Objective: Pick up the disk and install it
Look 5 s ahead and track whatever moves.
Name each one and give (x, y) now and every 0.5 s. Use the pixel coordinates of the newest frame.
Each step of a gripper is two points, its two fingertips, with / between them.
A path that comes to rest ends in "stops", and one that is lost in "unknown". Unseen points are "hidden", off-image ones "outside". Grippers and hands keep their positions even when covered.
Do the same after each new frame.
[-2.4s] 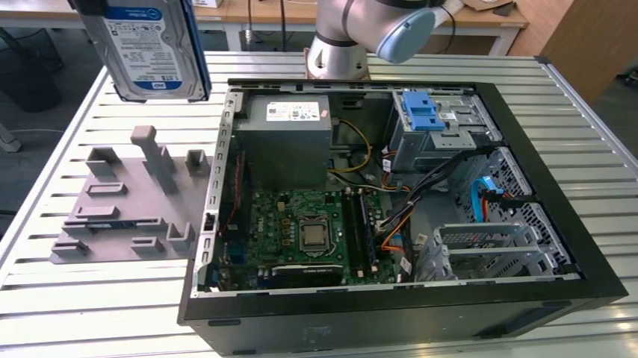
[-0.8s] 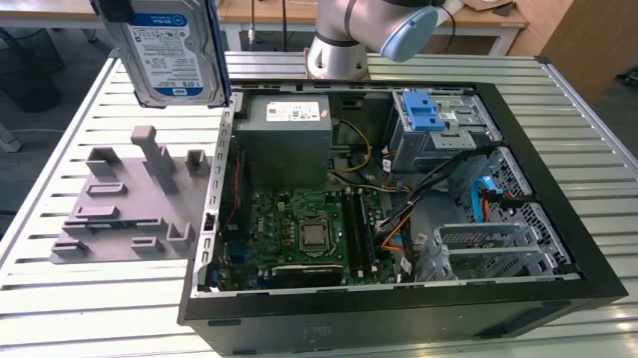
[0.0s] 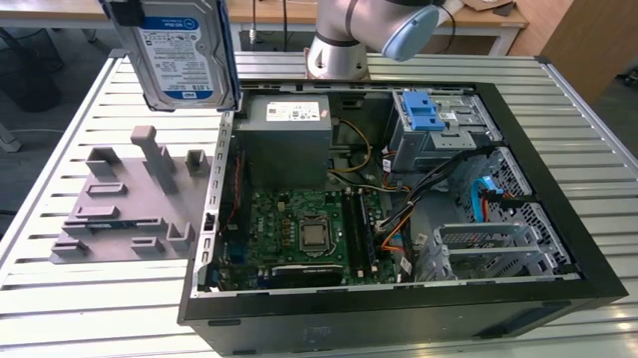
hard disk in blue caddy: (182, 52) (189, 54) (195, 56) (201, 58) (209, 60) (216, 61) (223, 63) (231, 64) (239, 66) (247, 67) (255, 69)
black two-finger gripper: (131, 25)/(135, 15) (138, 27)/(142, 17) (145, 29)/(149, 19) (152, 32)/(155, 22) (159, 34)/(163, 24) (167, 35)/(170, 25) (176, 38)/(179, 28) (185, 40)/(188, 30) (194, 42)/(197, 32) (203, 44)/(205, 34) (211, 46)/(213, 36)

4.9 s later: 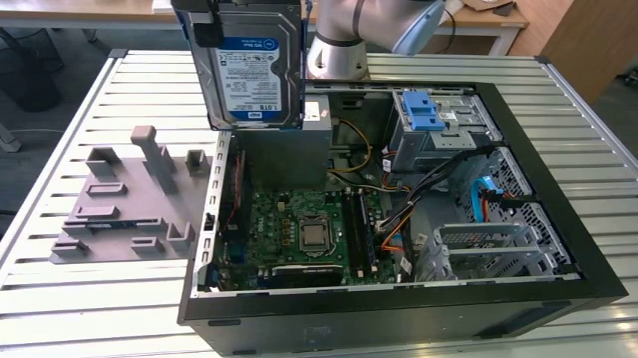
hard disk in blue caddy: (253, 69) (262, 70) (271, 71) (279, 72) (287, 73) (296, 74) (305, 75) (314, 77) (323, 78) (331, 80) (341, 81)
black two-finger gripper: (209, 46)/(211, 36) (219, 48)/(221, 38) (228, 49)/(230, 39) (238, 51)/(240, 41) (248, 53)/(249, 43) (257, 55)/(258, 44) (268, 57)/(268, 46) (278, 58)/(279, 47) (289, 60)/(289, 49) (299, 62)/(299, 51) (309, 64)/(309, 53)

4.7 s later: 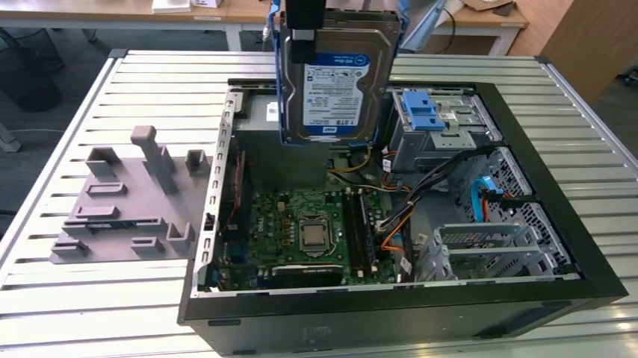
hard disk in blue caddy: (335, 81) (345, 82) (353, 84) (354, 84) (355, 84) (355, 84) (357, 89) (360, 95) (363, 102) (365, 104) (367, 107)
black two-finger gripper: (302, 63)/(302, 52) (313, 65)/(313, 54) (323, 67)/(323, 56) (325, 67)/(325, 56) (326, 67)/(326, 56) (326, 67)/(326, 56) (327, 73)/(327, 62) (328, 80)/(328, 69) (331, 88)/(331, 76) (333, 90)/(333, 78) (334, 93)/(334, 82)

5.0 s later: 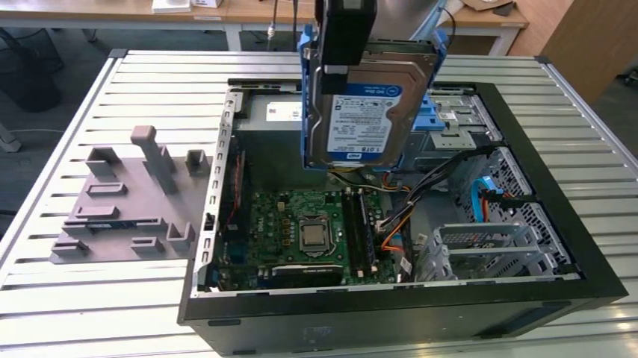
hard disk in blue caddy: (367, 107) (373, 111) (380, 116) (386, 120) (391, 126) (395, 133) (400, 142) (412, 146) (427, 149) (435, 152) (441, 158)
black two-finger gripper: (334, 93)/(334, 82) (341, 98)/(341, 86) (347, 102)/(347, 90) (354, 107)/(354, 95) (359, 114)/(358, 102) (362, 122)/(361, 110) (366, 133)/(365, 120) (380, 139)/(378, 126) (397, 141)/(395, 128) (406, 144)/(404, 132) (413, 152)/(410, 139)

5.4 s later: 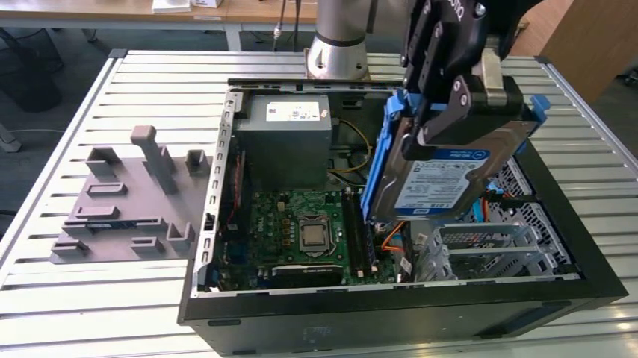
hard disk in blue caddy: (446, 163) (461, 170) (471, 174) (474, 174) (479, 176) (486, 178) (496, 181) (504, 184) (511, 186) (518, 186) (522, 188)
black two-finger gripper: (418, 159)/(415, 145) (434, 167)/(430, 153) (445, 172)/(441, 158) (449, 173)/(445, 159) (454, 175)/(450, 161) (462, 177)/(458, 163) (474, 180)/(469, 166) (482, 183)/(477, 169) (490, 185)/(485, 171) (497, 186)/(492, 172) (502, 188)/(497, 174)

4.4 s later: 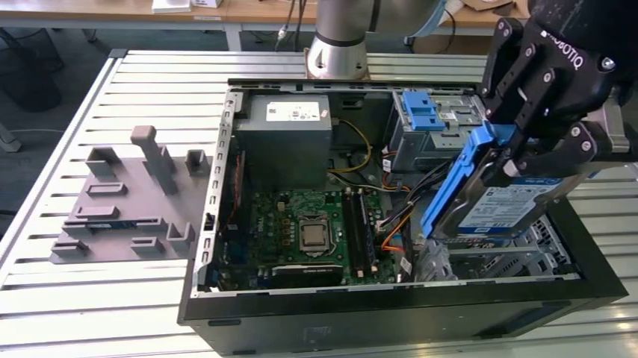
hard disk in blue caddy: (517, 186) (522, 187) (527, 189) (532, 190) (537, 191) (538, 192) (538, 193) (537, 194) stops
black two-finger gripper: (496, 186)/(491, 172) (501, 187)/(496, 173) (507, 188)/(502, 174) (514, 189)/(508, 175) (519, 190)/(513, 176) (521, 191)/(515, 177) (521, 192)/(515, 178) (521, 193)/(515, 180) (520, 195)/(514, 181) stops

